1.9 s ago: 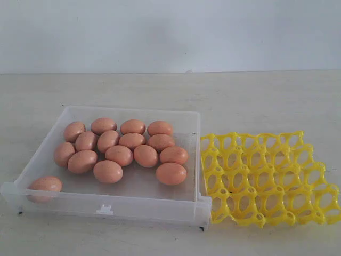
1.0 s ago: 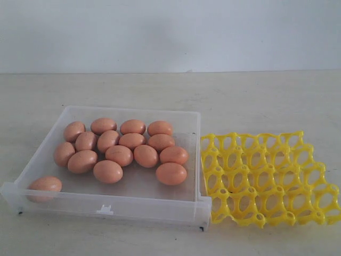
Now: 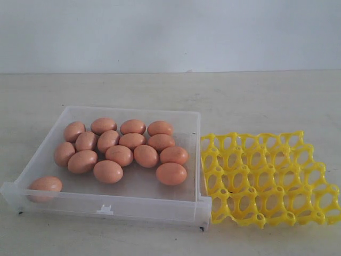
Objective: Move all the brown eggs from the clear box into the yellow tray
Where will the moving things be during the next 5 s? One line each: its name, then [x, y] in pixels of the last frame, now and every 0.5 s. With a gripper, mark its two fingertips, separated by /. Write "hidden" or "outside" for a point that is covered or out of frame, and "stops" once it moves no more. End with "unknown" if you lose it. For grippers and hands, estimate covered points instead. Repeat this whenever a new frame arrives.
brown egg: [108, 172] [108, 172] [108, 172] [108, 172] [108, 172] [108, 170] [106, 164] [119, 70] hidden [224, 116] [223, 121]
brown egg: [132, 141] [132, 141] [132, 141] [132, 141] [132, 141] [134, 141] [140, 140] stops
robot's right gripper: outside outside outside [108, 148]/[108, 147] [96, 181]/[106, 155] [102, 187]/[114, 163] [98, 178]/[111, 159] [100, 81]/[128, 71] [296, 2]/[318, 17] [231, 102]/[240, 98] [215, 129]/[225, 121]

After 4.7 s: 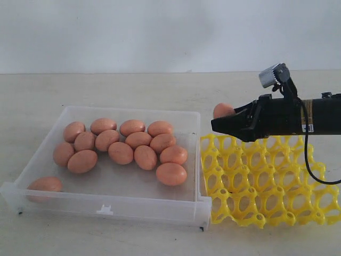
brown egg: [224, 116] [221, 124] [220, 131] [220, 136] [221, 140] stops
brown egg: [121, 153] [121, 153] [121, 153] [121, 153] [121, 153] [121, 153] [121, 153] hidden hidden [271, 74] [251, 117]
brown egg: [139, 141] [139, 141] [139, 141] [139, 141] [139, 141] [139, 141] [139, 141] [142, 140] [145, 139] stops
robot's right gripper: [214, 123]/[224, 115] [217, 133]/[227, 124] [210, 139]/[221, 128] [210, 132]/[225, 121] [206, 65]/[214, 62] [170, 83]/[170, 83] [93, 147]/[109, 128] [107, 150]/[120, 133] [154, 72]/[178, 67] [262, 60]/[273, 60] [231, 125]/[241, 119]

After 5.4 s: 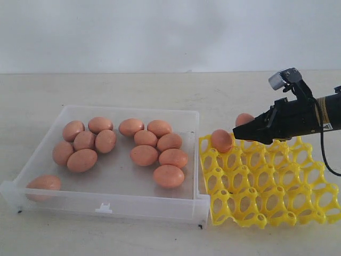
brown egg: [246, 126] [246, 132] [245, 139] stops
brown egg: [144, 155] [144, 155] [144, 155] [144, 155] hidden hidden hidden hidden [287, 72] [267, 119] [272, 122]
brown egg: [106, 141] [111, 140] [115, 139] stops
robot's right gripper: [236, 132]/[246, 125] [236, 128]/[248, 122] [234, 110]/[247, 106] [151, 74]/[151, 74] [132, 140]/[133, 139] [141, 172]/[148, 148] [136, 172]/[144, 152] [103, 78]/[127, 75] [272, 63]/[282, 66] [255, 121]/[270, 119] [259, 123]/[275, 121]

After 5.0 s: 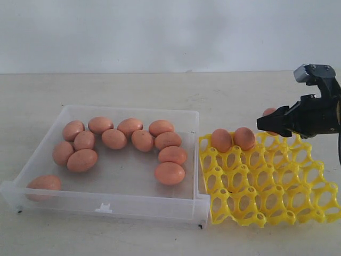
brown egg: [272, 122] [269, 123] [266, 138] [267, 138] [267, 138] [267, 138] hidden [267, 138] hidden [267, 138] [267, 138]
brown egg: [142, 140] [142, 140] [142, 140] [142, 140] [142, 140] [142, 140] [142, 140] hidden [206, 57] [316, 77] [289, 123]
brown egg: [114, 139] [114, 139] [114, 139] [114, 139] [114, 139] [114, 139] [113, 139] [107, 138] [109, 140] [112, 138] [111, 137]
robot's right gripper: [259, 123]/[275, 121] [257, 124]/[272, 121] [256, 125]/[273, 121] [255, 122]/[274, 119] [184, 16]/[184, 16] [132, 114]/[132, 114] [131, 153]/[148, 136] [107, 121]/[125, 109] [227, 40]/[253, 41] [316, 81]/[326, 85] [279, 121]/[290, 119]

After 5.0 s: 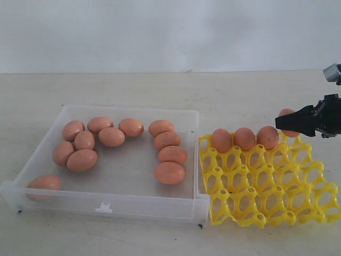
brown egg: [289, 123] [291, 125] [291, 125] [292, 125] [290, 134] [289, 136] [289, 136] [289, 136] [289, 136] hidden hidden
brown egg: [82, 160] [82, 160] [82, 160] [82, 160] [82, 160] [82, 160] [82, 160] [82, 160] [82, 160] [82, 160] [85, 147]
robot's right gripper: [279, 121]/[290, 119] [281, 123]/[293, 121] [280, 123]/[293, 121] [281, 123]/[294, 122] [282, 119]/[298, 120] [282, 85]/[288, 86] [130, 84]/[131, 83] [82, 79]/[82, 79] [109, 159]/[109, 159] [87, 172]/[89, 141] [77, 172]/[84, 148]

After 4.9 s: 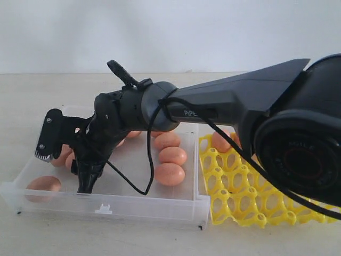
brown egg: [80, 161] [105, 90] [212, 94] [222, 135] [225, 145] [220, 149] [220, 155] [226, 157] stops
robot's right gripper: [79, 174]/[84, 150] [96, 96]/[122, 86] [221, 67]/[233, 71] [216, 145]/[225, 138] [222, 149]/[234, 142] [214, 152]/[227, 144] [211, 150]/[227, 143] [213, 123]/[230, 115] [189, 86]/[189, 86] [148, 90]/[148, 90] [82, 115]/[82, 115]

